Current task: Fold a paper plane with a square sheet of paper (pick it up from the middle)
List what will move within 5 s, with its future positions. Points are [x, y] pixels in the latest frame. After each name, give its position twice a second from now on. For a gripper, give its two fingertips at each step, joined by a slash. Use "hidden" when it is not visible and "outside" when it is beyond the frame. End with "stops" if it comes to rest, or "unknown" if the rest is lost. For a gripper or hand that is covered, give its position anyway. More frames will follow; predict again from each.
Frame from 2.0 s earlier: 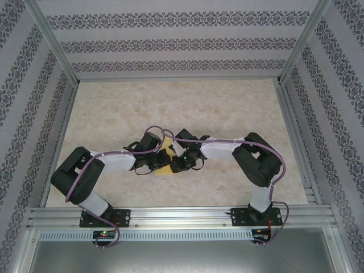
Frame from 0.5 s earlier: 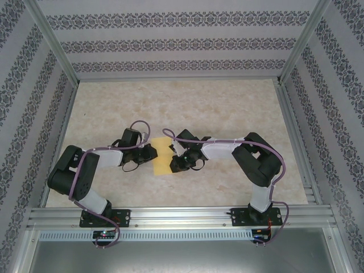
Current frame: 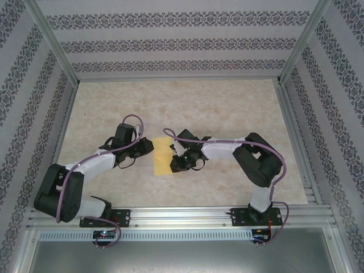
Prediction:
robot's left gripper: [152, 148]/[153, 147] [160, 159]/[161, 159] [161, 160]/[162, 159] [162, 159]/[163, 159] stops
robot's right gripper: [172, 172]/[174, 171] [169, 165]/[172, 164] [168, 161]/[170, 160] [168, 163]/[169, 163] [170, 167]/[171, 167] [170, 167]/[172, 167] [169, 169]/[170, 168] [175, 173]/[176, 172] [178, 174]/[179, 174] stops

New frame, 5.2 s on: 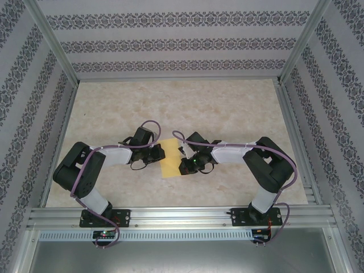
yellow paper sheet: [170, 158] [170, 158] [170, 158] [169, 158] [168, 158] [167, 158] [166, 158] [166, 158] [166, 158] [165, 155] [159, 145]
robot's left gripper: [163, 157]/[164, 157] [170, 155]/[171, 155] [176, 166]/[176, 166] [170, 163]/[171, 163] [159, 158]/[160, 158] [153, 153]/[159, 151] [151, 161]/[158, 157] [153, 160]/[160, 156] [160, 162]/[167, 158] [166, 161]/[169, 159] [164, 149]/[164, 149]
robot's right gripper: [181, 174]/[181, 174] [180, 174]/[180, 174] [180, 174]/[180, 174] [180, 173]/[180, 173] [178, 172]/[179, 172] [169, 156]/[175, 155] [169, 156]/[175, 155] [172, 155]/[173, 155] [174, 155]/[175, 155] [173, 154]/[177, 154] [183, 138]/[196, 139]

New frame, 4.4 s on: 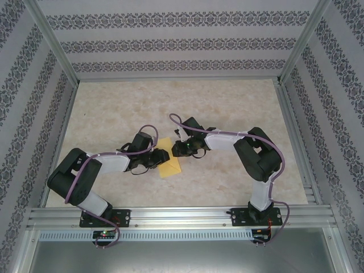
yellow paper sheet: [166, 158] [160, 147] [154, 137] [153, 132] [160, 137] [168, 142] [169, 144] [170, 143] [171, 147] [171, 150] [171, 150]
robot's left gripper: [165, 162]/[169, 159] [165, 155]/[166, 154] [153, 132]/[154, 132] [161, 141]/[162, 142] [166, 147]/[171, 149] [173, 143]/[186, 146] [151, 146]/[162, 144] [159, 150]/[162, 149] [159, 159]/[161, 158] stops
robot's right gripper: [173, 155]/[176, 154] [180, 141]/[191, 141] [199, 132]/[216, 135] [222, 131]/[239, 139] [223, 133]/[239, 141] [215, 132]/[230, 140] [178, 146]/[189, 151] [174, 146]/[184, 150] [174, 149]/[182, 153] [176, 163]/[182, 166] [174, 167]/[179, 170]

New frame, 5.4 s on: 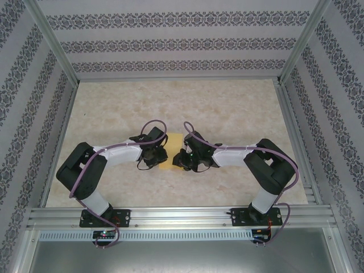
robot's left gripper: [161, 161]/[163, 160] [167, 152]/[170, 150] [168, 155]/[170, 154] [169, 154]/[171, 153] [169, 152]/[171, 151] [167, 150]/[168, 149] stops
robot's right gripper: [173, 165]/[175, 167] [182, 165]/[182, 165] [185, 165]/[187, 166] [184, 161]/[184, 161] [178, 155]/[179, 155] [176, 156]/[176, 156] stops

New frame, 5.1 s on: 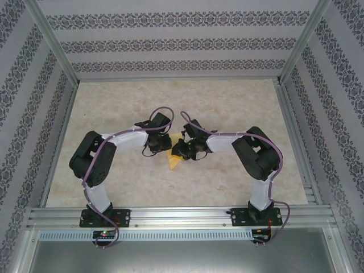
robot's left gripper: [165, 148]/[168, 148] [157, 146]/[160, 145] [163, 148]/[164, 148] [168, 155]/[168, 154] stops
robot's right gripper: [172, 156]/[175, 157] [169, 154]/[175, 157] [172, 155]/[175, 157] [173, 156]/[175, 157] [174, 157]/[176, 158] [172, 164]/[173, 164] [171, 165]/[172, 165] [171, 165]/[171, 166] [170, 168]/[171, 169] [177, 155]/[178, 156] [178, 154]/[179, 154]

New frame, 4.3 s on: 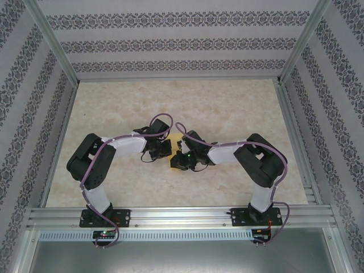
robot's left gripper: [168, 155]/[169, 155] [168, 155]/[169, 155] [168, 155]/[169, 155] [169, 154]/[169, 154] [168, 154]/[170, 153] [172, 167]/[173, 167] [170, 168]/[171, 168] [172, 164]/[172, 164] [170, 166]/[170, 166] stops
robot's right gripper: [170, 167]/[171, 167] [178, 154]/[179, 154] [180, 156]/[181, 156] [178, 152]/[179, 153] [179, 155]/[180, 156] [179, 155]/[180, 155] [179, 155]/[180, 155] [179, 155]/[180, 155] [178, 155]/[179, 155] [172, 156]/[174, 157] [177, 156]/[178, 156]

